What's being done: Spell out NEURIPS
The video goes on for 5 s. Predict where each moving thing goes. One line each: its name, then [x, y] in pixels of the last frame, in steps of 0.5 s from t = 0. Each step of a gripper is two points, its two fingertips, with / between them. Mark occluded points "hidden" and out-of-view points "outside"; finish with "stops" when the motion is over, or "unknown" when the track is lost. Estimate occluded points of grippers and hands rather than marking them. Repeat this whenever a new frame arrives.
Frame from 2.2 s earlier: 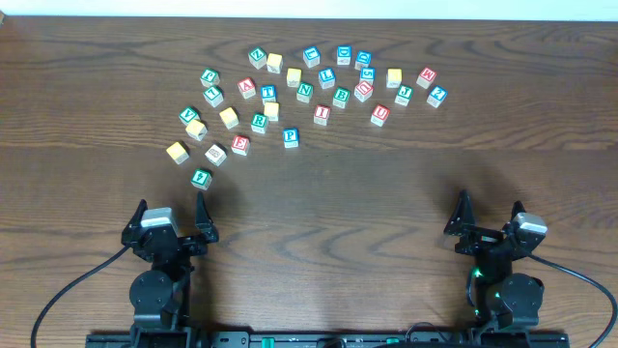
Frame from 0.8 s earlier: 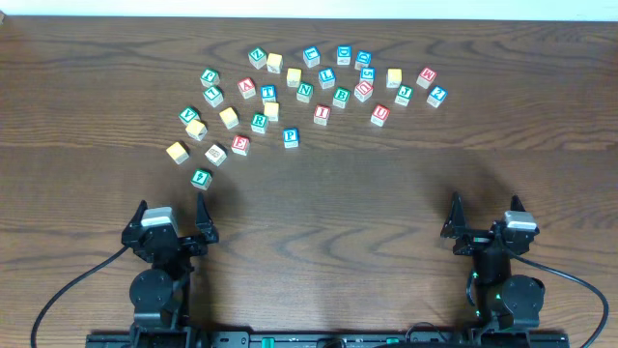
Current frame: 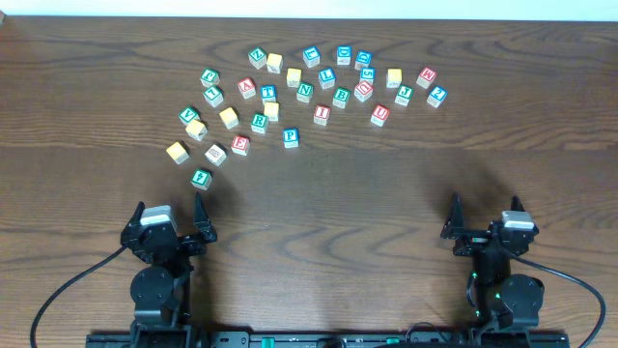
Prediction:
robot's left gripper: [142, 204]/[194, 195] [142, 205]/[195, 197] [142, 205]/[195, 197] [142, 205]/[194, 197] [142, 205]/[194, 197] [142, 205]/[194, 196] [141, 203]/[193, 195] [128, 185]/[185, 176] [133, 133]/[191, 131] [139, 109]/[196, 109] [148, 76]/[203, 76]
robot's right gripper: [456, 194]/[510, 196] [455, 196]/[508, 198] [455, 196]/[508, 198] [455, 196]/[508, 198] [455, 195]/[509, 198] [456, 194]/[510, 197] [456, 194]/[510, 197] [459, 188]/[515, 190] [457, 154]/[515, 152] [442, 96]/[496, 92] [422, 55]/[469, 52]

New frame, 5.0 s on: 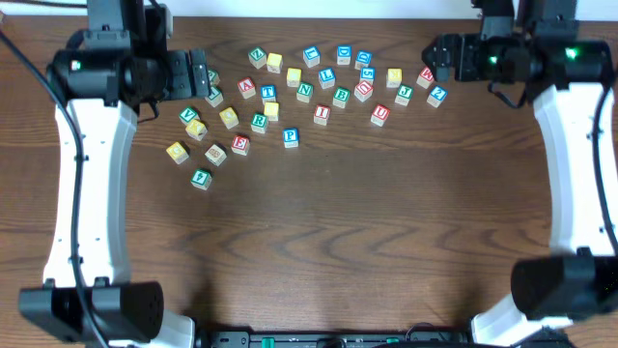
robot's left gripper: [148, 76]/[203, 76] [151, 80]/[205, 80] [151, 81]/[205, 81] [151, 81]/[204, 80] [151, 83]/[204, 79] [161, 91]/[209, 85] [167, 94]/[212, 88] [165, 97]/[208, 87] [171, 95]/[212, 84] [211, 102]/[249, 97] [232, 95]/[270, 92]
robot's right gripper: [422, 55]/[469, 52] [405, 70]/[449, 67] [392, 64]/[433, 58] [375, 73]/[414, 64] [366, 73]/[406, 71] [368, 80]/[408, 81] [368, 83]/[409, 84] [371, 82]/[414, 83] stops

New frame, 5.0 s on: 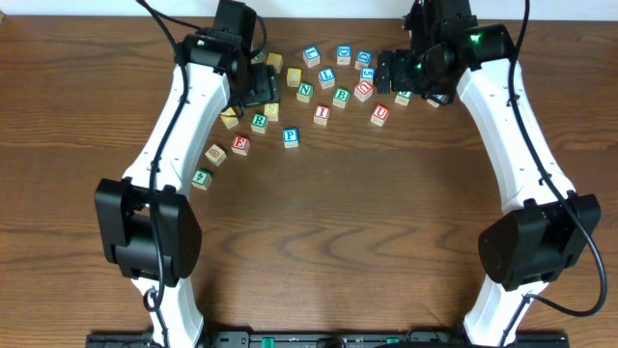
green letter N block: [304, 92] [304, 92] [304, 92] [304, 92] [304, 92] hidden hidden hidden hidden [293, 119] [300, 142]
robot's left gripper: [232, 95]/[270, 92] [240, 71]/[278, 70] [278, 64]/[310, 68] [285, 73]/[316, 78] [288, 75]/[319, 82] [289, 84]/[316, 90] [295, 87]/[309, 91] [297, 89]/[307, 91] [290, 76]/[302, 78] [282, 111]/[294, 113] [293, 154]/[305, 156]
robot's right gripper: [375, 80]/[418, 81] [379, 79]/[422, 82] [389, 86]/[433, 90] [392, 87]/[437, 91] stops

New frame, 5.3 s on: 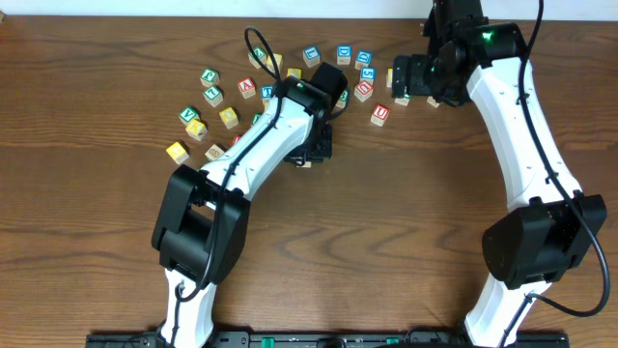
robot's left gripper: [298, 153]/[309, 154] [301, 156]/[312, 156] [298, 158]/[313, 159] [297, 158]/[314, 159] [297, 159]/[314, 160] [298, 159]/[312, 161] [296, 160]/[313, 162] [293, 160]/[314, 164] [277, 127]/[305, 129] [214, 106]/[244, 103] [188, 102]/[218, 96]
robot's right gripper: [395, 86]/[443, 90] [420, 81]/[468, 88] [421, 81]/[469, 88] [421, 81]/[469, 88] [421, 82]/[470, 89] [421, 83]/[470, 90] [421, 83]/[470, 90] [421, 83]/[470, 90] [421, 83]/[470, 90] [407, 82]/[456, 87] [389, 86]/[438, 88]

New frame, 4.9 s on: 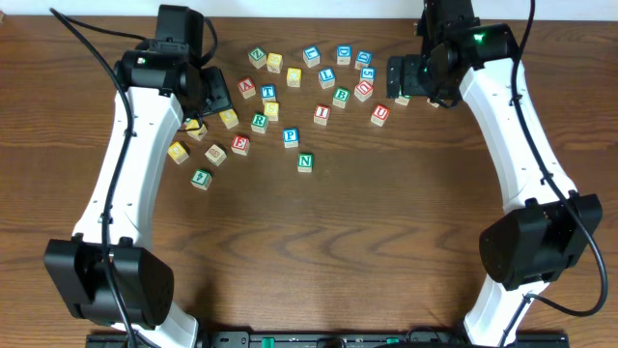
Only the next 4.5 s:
robot's left gripper: [188, 104]/[218, 98] [190, 101]/[220, 96] [190, 96]/[221, 90] [189, 97]/[219, 93] [189, 97]/[219, 93] [194, 99]/[224, 95] [211, 96]/[241, 93] stops
robot's right gripper: [390, 86]/[439, 87] [389, 86]/[438, 88] [389, 86]/[438, 88] [389, 86]/[438, 88] [388, 86]/[436, 88] [387, 83]/[435, 87] [387, 83]/[435, 86] [389, 77]/[432, 83] [376, 88]/[406, 95] [368, 106]/[396, 113]

